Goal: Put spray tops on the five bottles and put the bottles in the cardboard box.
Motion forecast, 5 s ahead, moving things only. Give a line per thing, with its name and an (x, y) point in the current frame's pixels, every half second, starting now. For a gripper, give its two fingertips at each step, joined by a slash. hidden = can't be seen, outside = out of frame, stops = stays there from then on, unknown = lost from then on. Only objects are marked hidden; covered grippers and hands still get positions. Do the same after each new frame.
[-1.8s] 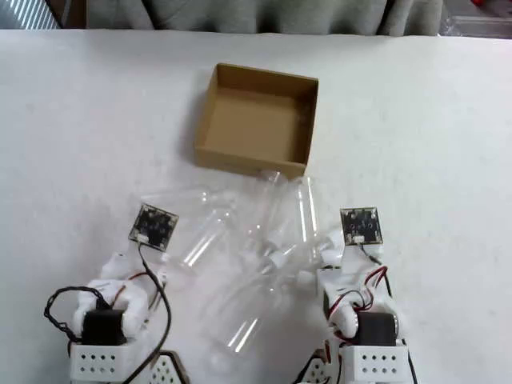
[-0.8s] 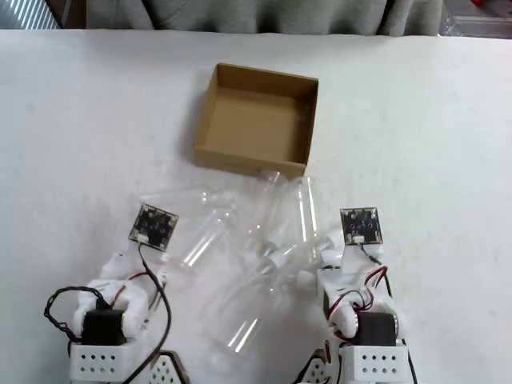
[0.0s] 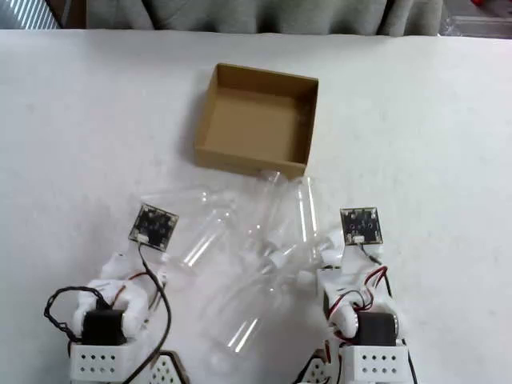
clear plastic bottle: (303, 218) (303, 218) (303, 218) (303, 218) (303, 218) (303, 218) (303, 218) (303, 218) (307, 216) (318, 214) (327, 211)
clear plastic bottle: (244, 312) (244, 312) (244, 312) (244, 312) (244, 312) (244, 312) (244, 312) (244, 312) (238, 310) (221, 305) (208, 301)
white spray top: (258, 254) (258, 254) (258, 254) (258, 254) (258, 254) (258, 254) (258, 254) (258, 254) hidden hidden (287, 230)
white spray top: (304, 279) (304, 279) (304, 279) (304, 279) (304, 279) (304, 279) (304, 279) hidden hidden hidden (334, 254)
white spray top: (325, 242) (325, 242) (325, 242) (325, 242) (325, 242) (325, 242) hidden hidden hidden hidden (357, 247)
left gripper: (144, 260)/(152, 263) (143, 248)/(151, 251) (141, 235)/(149, 238) (138, 237)/(146, 239) (136, 239)/(144, 241) stops
right gripper: (350, 262)/(358, 262) (350, 262)/(358, 262) (350, 262)/(358, 262) (351, 262)/(358, 260) (351, 262)/(358, 258) (344, 262)/(349, 255) (321, 268)/(323, 255) (303, 279)/(302, 260) (313, 274)/(312, 255) (343, 257)/(343, 243) (373, 244)/(374, 233)

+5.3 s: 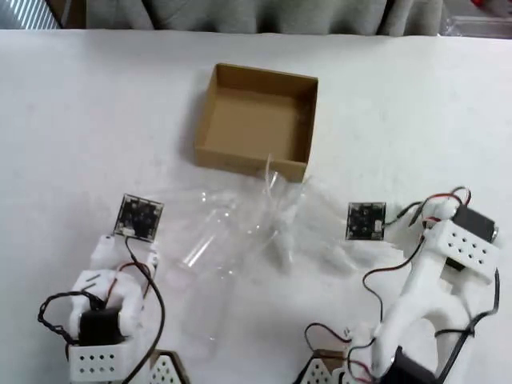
clear plastic bottle: (331, 212) (339, 207) (340, 206) stops
white spray top: (360, 249) (360, 249) (360, 249) (360, 249) (359, 247) (358, 244) (357, 243) (373, 220) (396, 186) stops
right gripper: (387, 250)/(388, 238) (418, 237)/(420, 227) (442, 228)/(447, 220) (449, 224)/(462, 216) (442, 218)/(462, 211) (425, 201)/(444, 196) (405, 197)/(423, 194) (376, 224)/(392, 216) (353, 246)/(367, 233) (350, 253)/(364, 238) (351, 252)/(362, 237)

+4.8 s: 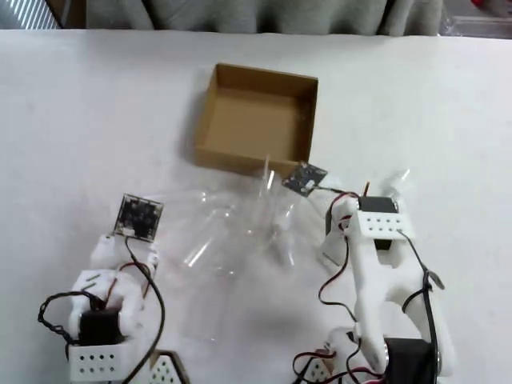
white spray top: (336, 252) (336, 255) (333, 256) (324, 257) stops
white spray top: hidden hidden hidden hidden hidden hidden (448, 242) (448, 242) (446, 238) (446, 219) (452, 208)
right gripper: (350, 253)/(363, 238) (352, 251)/(361, 235) (356, 247)/(361, 231) (387, 239)/(392, 224) (424, 237)/(428, 224) (439, 238)/(443, 225) (453, 245)/(462, 235) (461, 252)/(474, 246) (456, 244)/(471, 238) (456, 222)/(472, 216) (466, 207)/(484, 202)

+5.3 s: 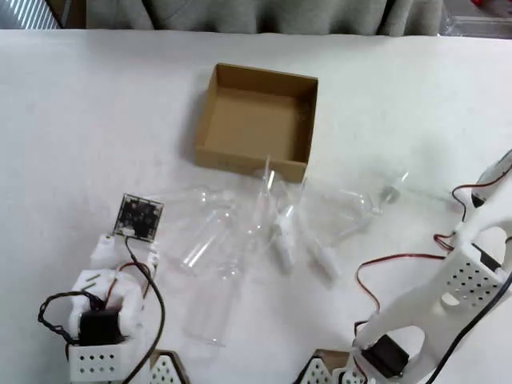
white spray top: (392, 190) (392, 190) (392, 190) (394, 196) (405, 226) (412, 243) (412, 243) (412, 243) hidden hidden hidden
white spray top: (456, 202) (456, 200) (454, 193) (451, 192) hidden hidden hidden hidden hidden hidden hidden
right gripper: (472, 198)/(490, 194) (467, 192)/(483, 188) (459, 190)/(474, 189) (454, 189)/(468, 189) outside outside (462, 226)/(477, 227) (440, 244)/(455, 244) (421, 250)/(435, 250) (401, 257)/(416, 257) (384, 255)/(397, 254)

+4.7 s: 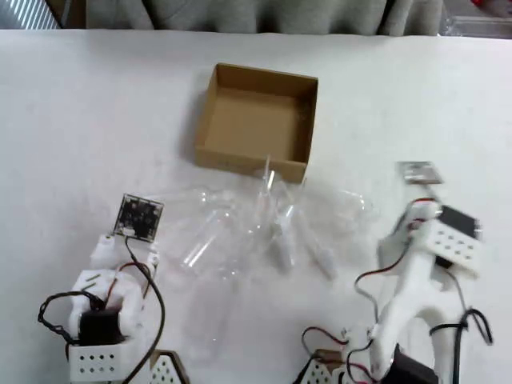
cardboard box: (257, 122) (257, 122) (257, 122) (257, 122) (257, 122) (257, 122) (257, 122) (257, 122) (255, 122) (247, 122) (241, 130)
left gripper: (134, 238)/(142, 240) (130, 229)/(138, 232) (126, 220)/(134, 225) (122, 208)/(131, 212) (108, 216)/(116, 218) (102, 225)/(111, 226) (100, 232)/(109, 232) (98, 238)/(107, 238) stops
right gripper: (394, 259)/(408, 259) (378, 252)/(389, 250) (362, 244)/(371, 241) (359, 242)/(367, 239) (377, 220)/(386, 219) (363, 185)/(372, 184) (339, 148)/(350, 147) (315, 111)/(327, 110) (307, 128)/(319, 126) (301, 136)/(311, 132) (295, 143)/(304, 137)

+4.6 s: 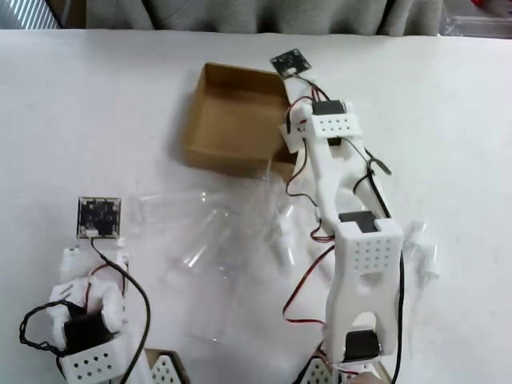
cardboard box: (245, 122) (240, 132) (235, 142) (233, 148) (236, 148) stops
clear plastic bottle: (181, 206) (180, 211) (180, 217) stops
clear plastic bottle: (204, 238) (205, 243) (206, 249) stops
clear plastic bottle: (261, 210) (257, 221) (253, 231) (251, 237) stops
clear plastic bottle: (214, 303) (215, 311) (216, 318) (216, 322) stops
white spray top: (321, 257) (322, 261) (323, 265) stops
left gripper: (98, 238)/(107, 238) (98, 238)/(107, 238) (98, 238)/(107, 238) (98, 238)/(107, 238) (98, 238)/(107, 238) (101, 236)/(110, 237) (102, 235)/(111, 236) (102, 235)/(111, 236) (102, 235)/(111, 236) (137, 225)/(143, 230) (171, 222)/(174, 232)
right gripper: (299, 138)/(309, 132) (293, 144)/(303, 138) (288, 151)/(296, 144) (286, 151)/(295, 144) (324, 156)/(334, 152) (373, 189)/(383, 187) (394, 242)/(405, 242) (392, 252)/(402, 252) (382, 267)/(391, 266) (380, 267)/(389, 266) (378, 267)/(387, 265)

